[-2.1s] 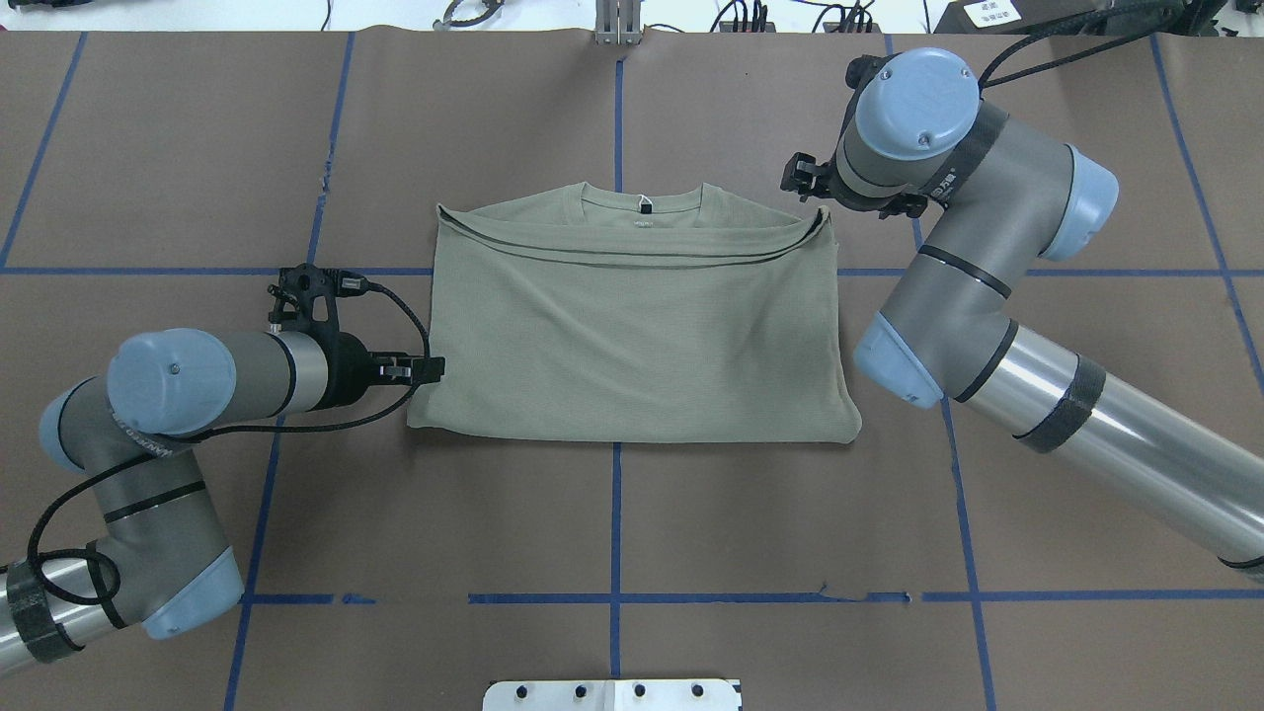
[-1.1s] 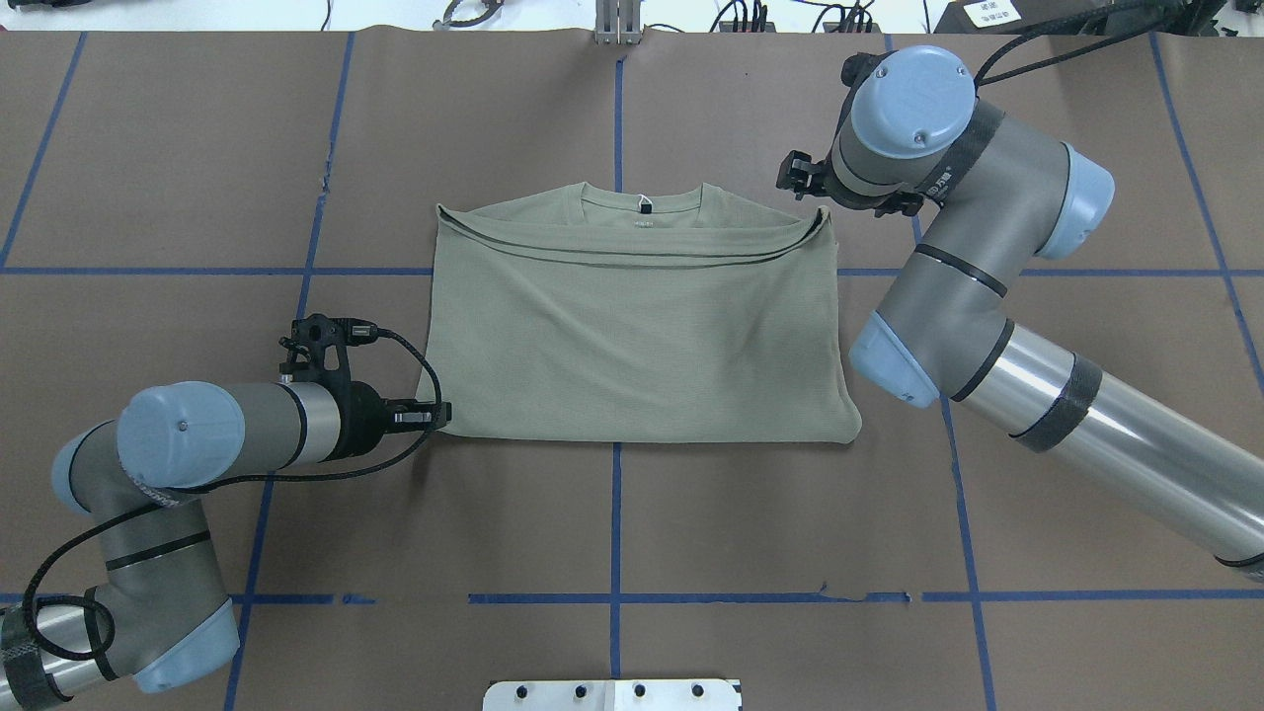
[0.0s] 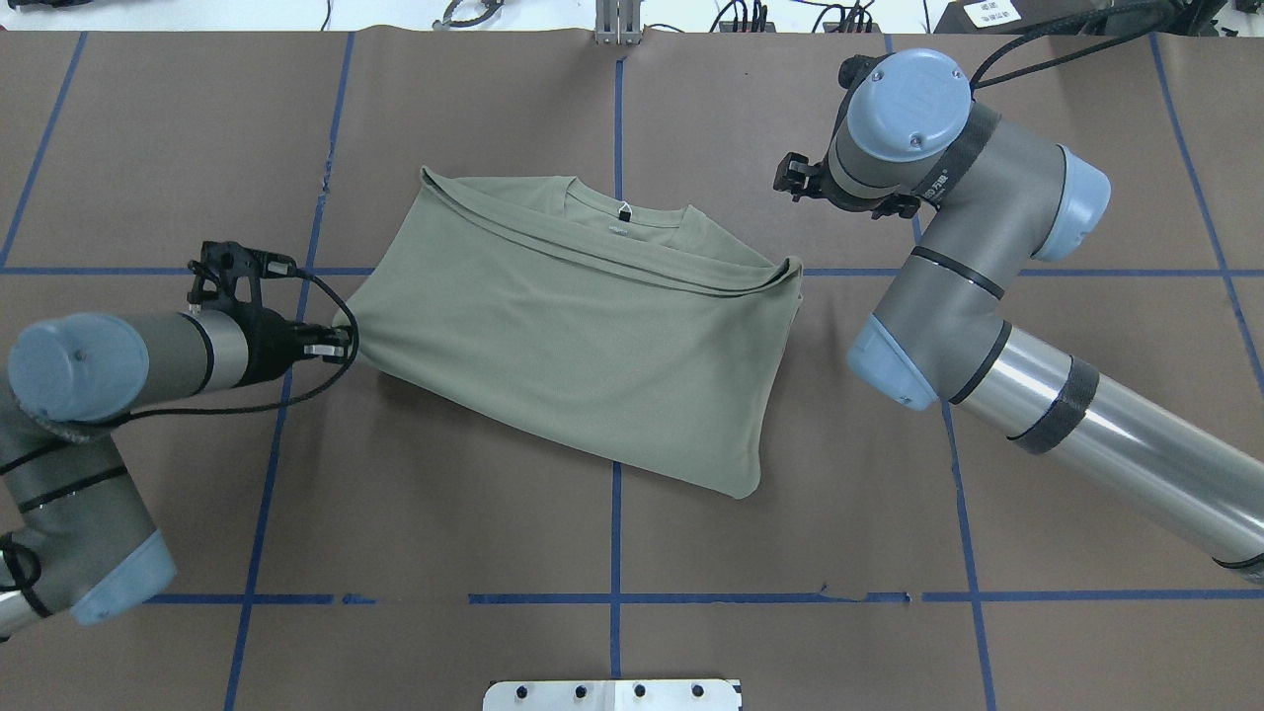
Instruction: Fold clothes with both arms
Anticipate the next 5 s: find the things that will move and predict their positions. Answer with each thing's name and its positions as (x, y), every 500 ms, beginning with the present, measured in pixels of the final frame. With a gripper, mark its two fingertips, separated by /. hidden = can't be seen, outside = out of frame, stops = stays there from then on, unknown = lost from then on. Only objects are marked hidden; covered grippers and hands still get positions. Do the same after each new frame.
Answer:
olive green T-shirt: (589, 322) (564, 291) (539, 261) (525, 243) stops
robot's left gripper: (349, 330)/(353, 331) (363, 156)/(367, 157) (360, 95)/(367, 98) (358, 109)/(405, 129) (344, 117)/(403, 143) (344, 123)/(403, 149) (344, 125)/(402, 151) stops
robot's right gripper: (798, 195)/(871, 211) (792, 197)/(864, 213) (769, 204)/(841, 223) (697, 213)/(759, 243) (659, 238)/(710, 266) (656, 269)/(700, 291) (661, 278)/(696, 295) (662, 280)/(695, 294) (661, 281)/(695, 295) (663, 285)/(685, 294) (675, 284)/(677, 285)

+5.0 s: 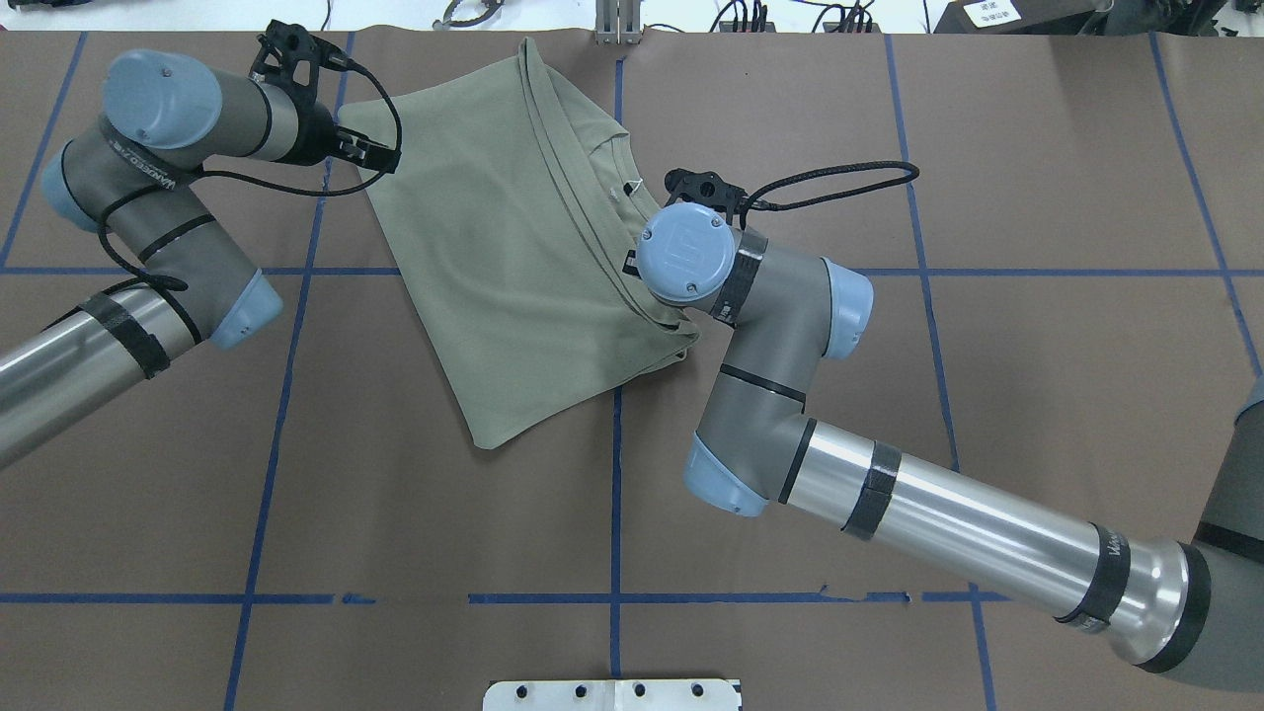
olive green T-shirt: (525, 243) (543, 261) (596, 322) (612, 338) (612, 338) (612, 338) (612, 338) (612, 338) (614, 338) (622, 341) (628, 346)
robot's left gripper: (339, 133)/(397, 159) (340, 132)/(397, 159) (344, 135)/(402, 161) (349, 140)/(407, 165) (356, 146)/(413, 169) (358, 149)/(415, 173) (364, 156)/(420, 180) (367, 161)/(424, 183) (370, 163)/(427, 185) stops
robot's right gripper: (675, 284)/(677, 284) (699, 315)/(701, 315) (729, 416)/(731, 416) (735, 445)/(749, 448) (699, 460)/(764, 459) (680, 480)/(747, 464) (688, 487)/(731, 474) (707, 485)/(718, 481) (730, 473)/(732, 473) (784, 492)/(785, 492) (746, 499)/(792, 501)

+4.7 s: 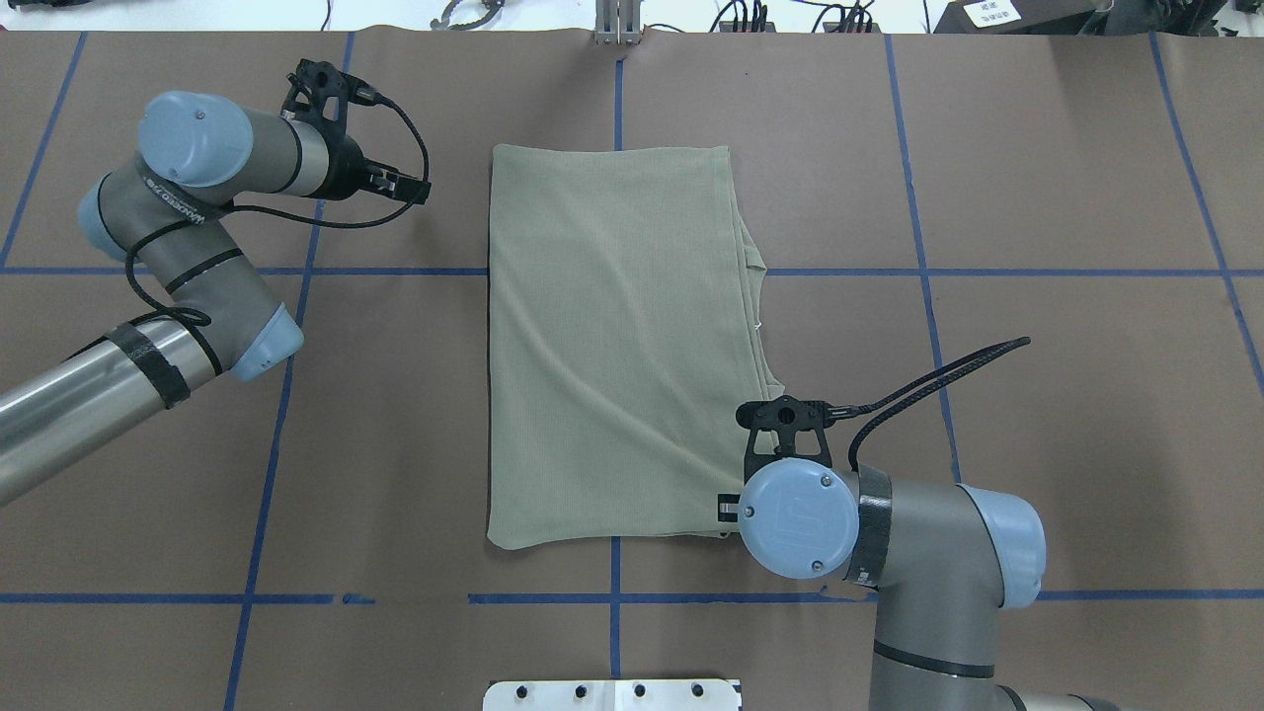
robot's left gripper: (371, 168)/(427, 191) (389, 176)/(446, 194) (413, 288)/(471, 295) (431, 428)/(494, 421) (476, 512)/(522, 491) (489, 536)/(532, 514) (496, 547)/(535, 526) (508, 542)/(528, 531) (521, 530)/(523, 530) stops
robot's right gripper: (776, 505)/(787, 505) (719, 479)/(790, 484) (741, 454)/(813, 472) (760, 437)/(827, 465) (761, 433)/(828, 462) (760, 433)/(827, 463) (759, 433)/(826, 463) (757, 432)/(824, 461) (748, 431)/(809, 467) (715, 454)/(773, 493) (702, 483)/(760, 521)

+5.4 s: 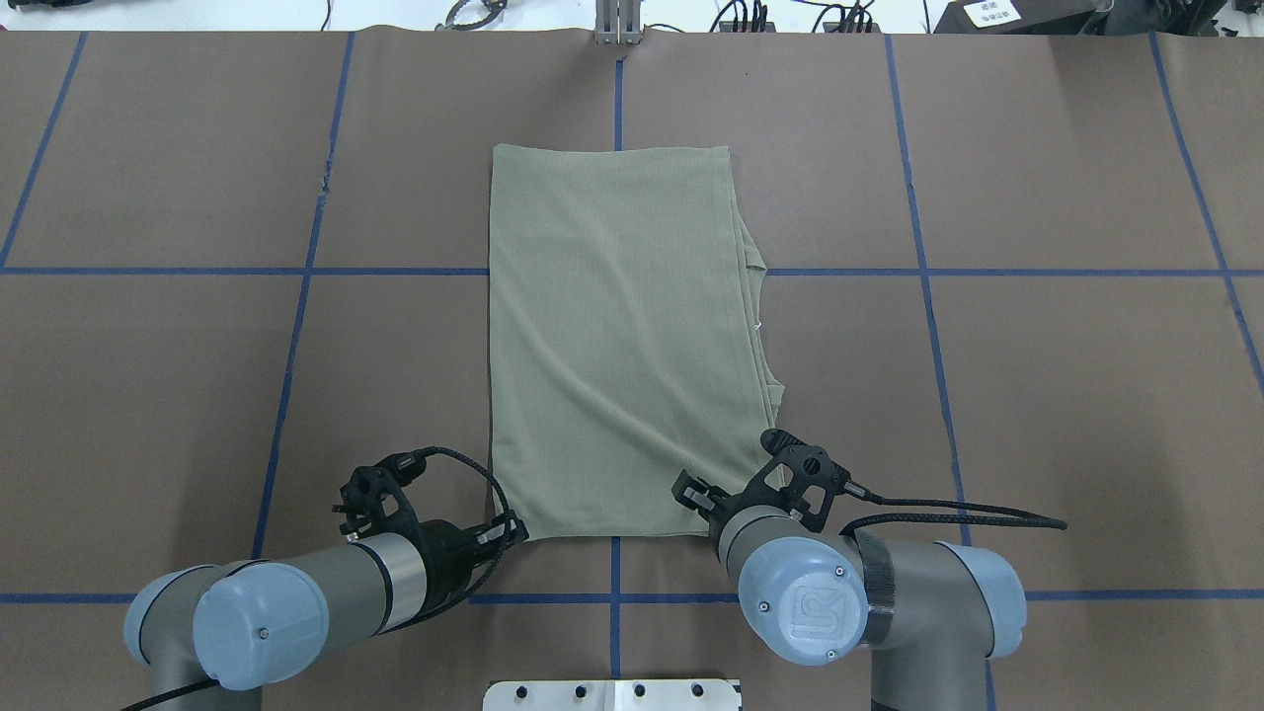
olive green T-shirt: (628, 346) (628, 346) (628, 346) (629, 363) (630, 405) (620, 435) (621, 403) (622, 390) (620, 386) stops
robot's left gripper: (523, 530)/(525, 529) (523, 530)/(525, 529) (523, 530)/(525, 529) (526, 529)/(527, 528) (503, 549)/(505, 548) (495, 556)/(497, 556) (522, 412)/(524, 411) (513, 318)/(515, 317) (510, 291)/(512, 291) (497, 285)/(499, 284) (479, 281)/(527, 281)
robot's right gripper: (698, 487)/(753, 521) (704, 492)/(742, 516) (711, 498)/(724, 507) (712, 495)/(717, 498) (731, 523)/(737, 527) (734, 513)/(740, 516) (717, 406)/(723, 409) (701, 332)/(706, 335) (683, 307)/(687, 310) (689, 298)/(694, 300) (658, 282)/(705, 300)

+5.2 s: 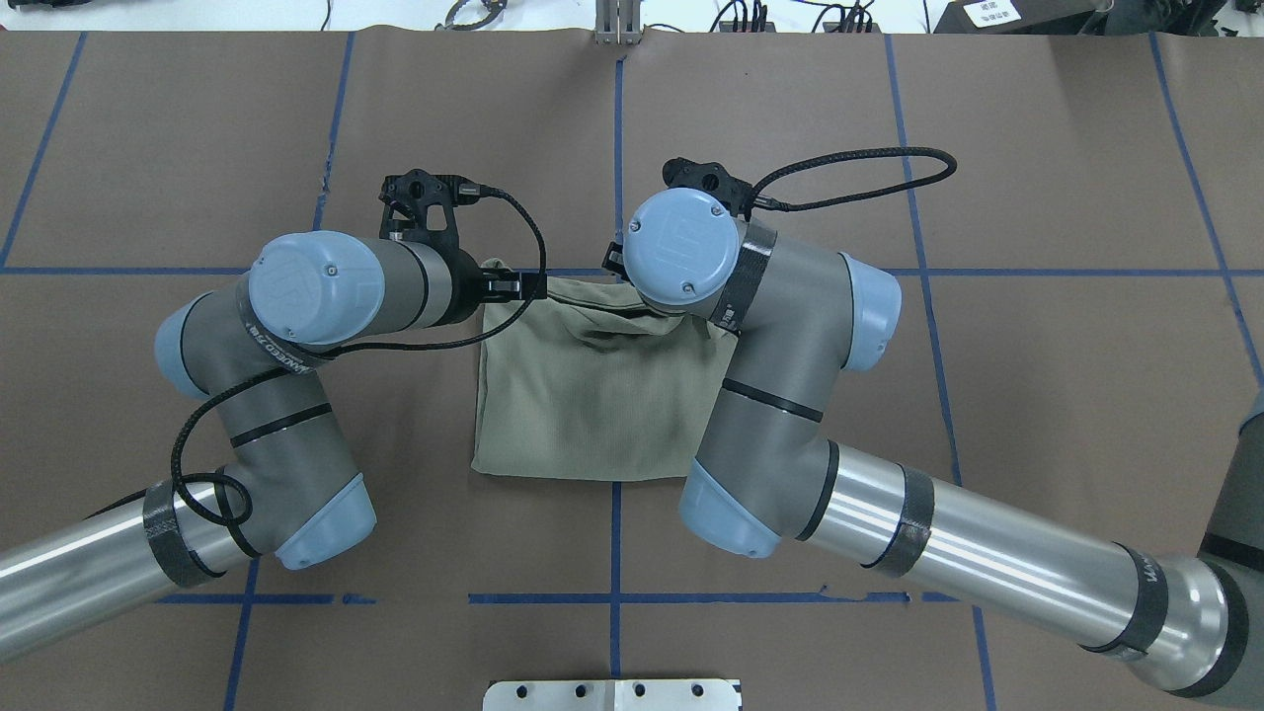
robot's left gripper: (474, 282)/(534, 285) (471, 287)/(541, 291) (472, 286)/(541, 290) (473, 286)/(542, 290) (475, 290)/(544, 294) (476, 305)/(543, 309) (479, 291)/(545, 297) (414, 216)/(481, 226) (358, 154)/(426, 172) (175, 78)/(250, 124) outside
robot's right gripper: (639, 282)/(703, 306) (628, 347)/(700, 365) (650, 350)/(721, 360) (706, 276)/(774, 282) (738, 196)/(807, 203) (720, 180)/(792, 189) (716, 179)/(788, 187) (718, 180)/(790, 188) (728, 168)/(802, 176) (927, 144)/(1011, 131) outside

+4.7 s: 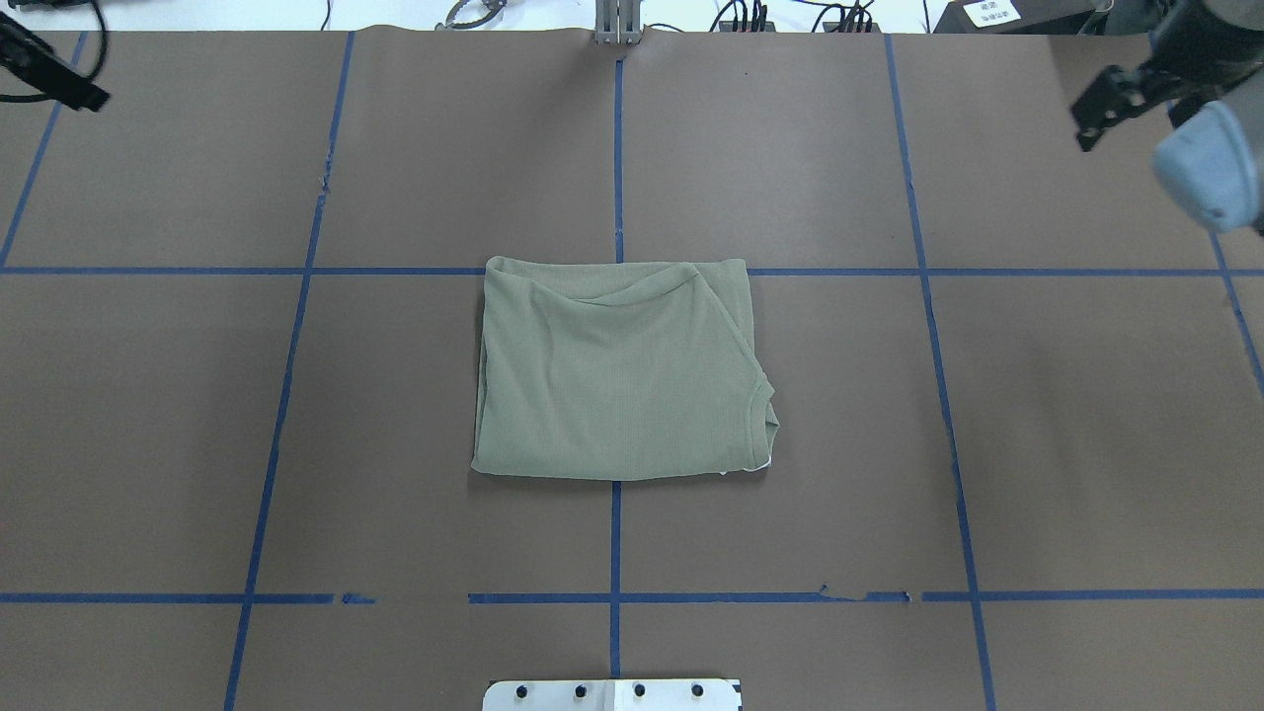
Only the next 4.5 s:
robot's left gripper: (25, 45)/(100, 103) outside outside outside outside outside outside stops
robot's right gripper: (1086, 147)/(1172, 126) outside outside outside stops

